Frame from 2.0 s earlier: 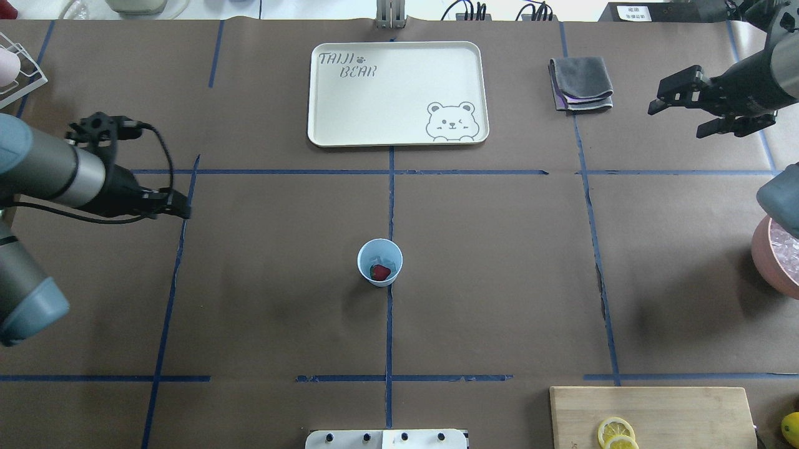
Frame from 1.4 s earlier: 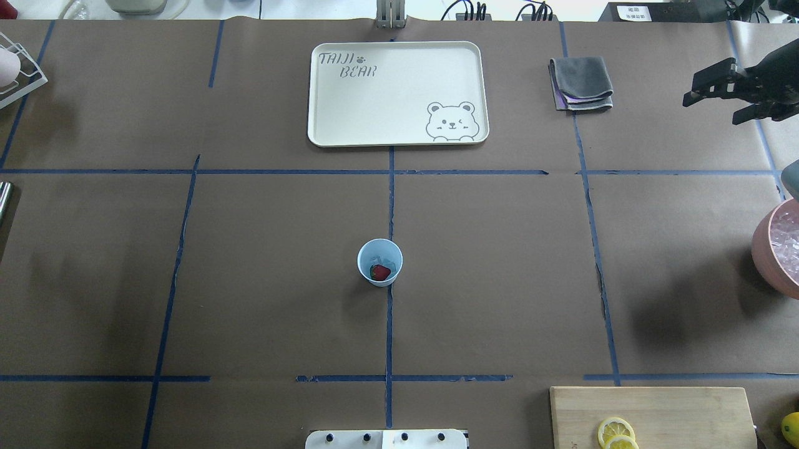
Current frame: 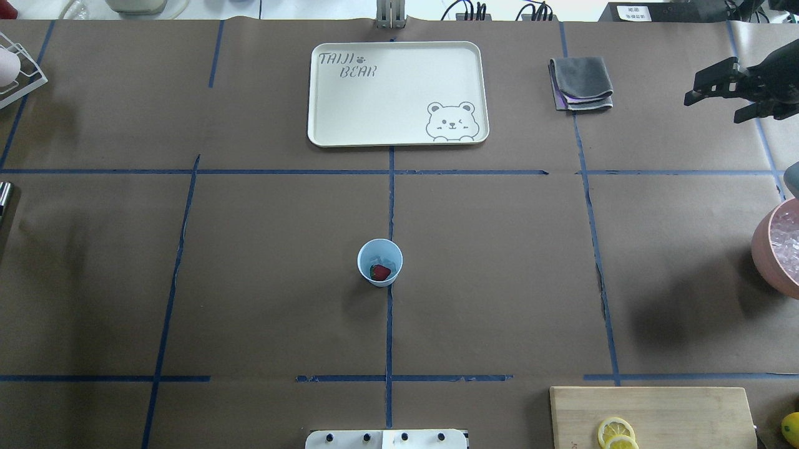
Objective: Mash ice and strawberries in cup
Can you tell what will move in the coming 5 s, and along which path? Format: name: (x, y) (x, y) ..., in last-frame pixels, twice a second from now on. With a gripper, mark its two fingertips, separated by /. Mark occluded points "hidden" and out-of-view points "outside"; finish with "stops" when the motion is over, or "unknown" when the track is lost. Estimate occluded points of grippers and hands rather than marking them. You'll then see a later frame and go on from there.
steel muddler with black tip: (0, 218) (0, 218) (4, 221) (32, 224) (119, 205) (206, 186) (299, 184) (372, 187) (394, 197) (398, 213) (399, 229)
robot's left gripper: outside/(4, 213) outside/(19, 218) outside/(13, 219) (37, 209)/(48, 209) (89, 164)/(99, 165) (210, 166)/(220, 171) (300, 161)/(310, 169) (382, 166)/(395, 178) (401, 170)/(414, 183) (406, 192)/(418, 206) (407, 211)/(418, 225)

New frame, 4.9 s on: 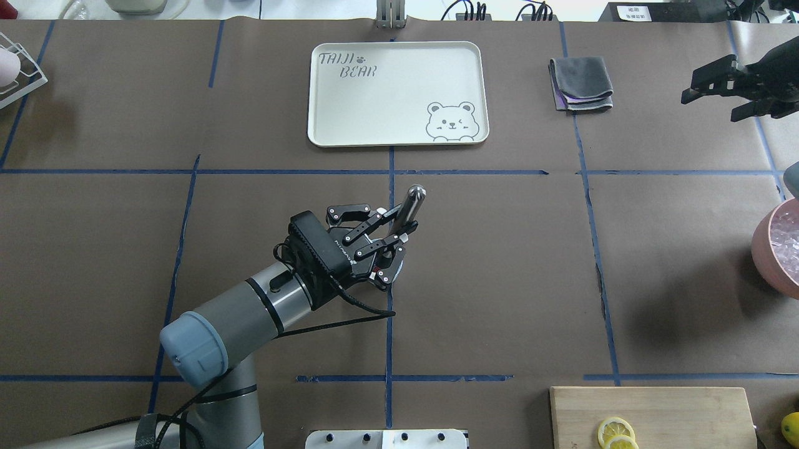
steel muddler with black tip: (399, 228) (399, 233) (398, 237) (400, 234) (400, 226) (374, 197) (337, 168) (268, 153) (186, 152) (95, 170) (26, 206)
robot's left gripper: (406, 208)/(418, 222) (407, 219)/(418, 232) (404, 222)/(415, 235) (403, 223)/(414, 237) (410, 208)/(421, 222) (392, 167)/(406, 180) (343, 143)/(357, 154) (265, 132)/(279, 142) (186, 134)/(201, 144) (97, 149)/(112, 158) (25, 188)/(40, 197)

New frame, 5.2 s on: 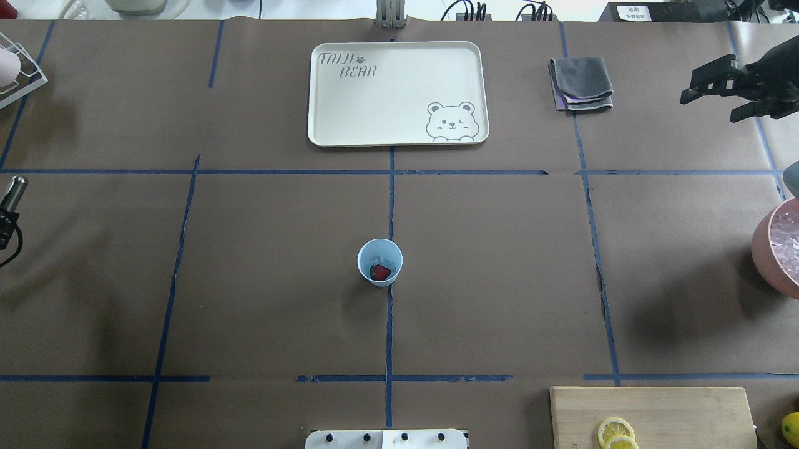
steel muddler with black tip: (4, 221) (0, 207) hidden hidden (0, 247) (0, 250) (0, 255) (0, 260) stops
robot's left gripper: (3, 209)/(18, 216) outside outside outside outside/(5, 262) outside/(6, 262) outside/(10, 261) outside/(17, 261) outside/(26, 257) outside/(11, 233) outside
robot's right gripper: (684, 100)/(730, 116) (684, 100)/(730, 116) (684, 100)/(730, 116) (684, 100)/(730, 116) (683, 99)/(730, 116) (684, 99)/(730, 116) (683, 99)/(730, 115) (683, 99)/(730, 115) (684, 99)/(731, 115) (705, 112)/(753, 127) (766, 135)/outside

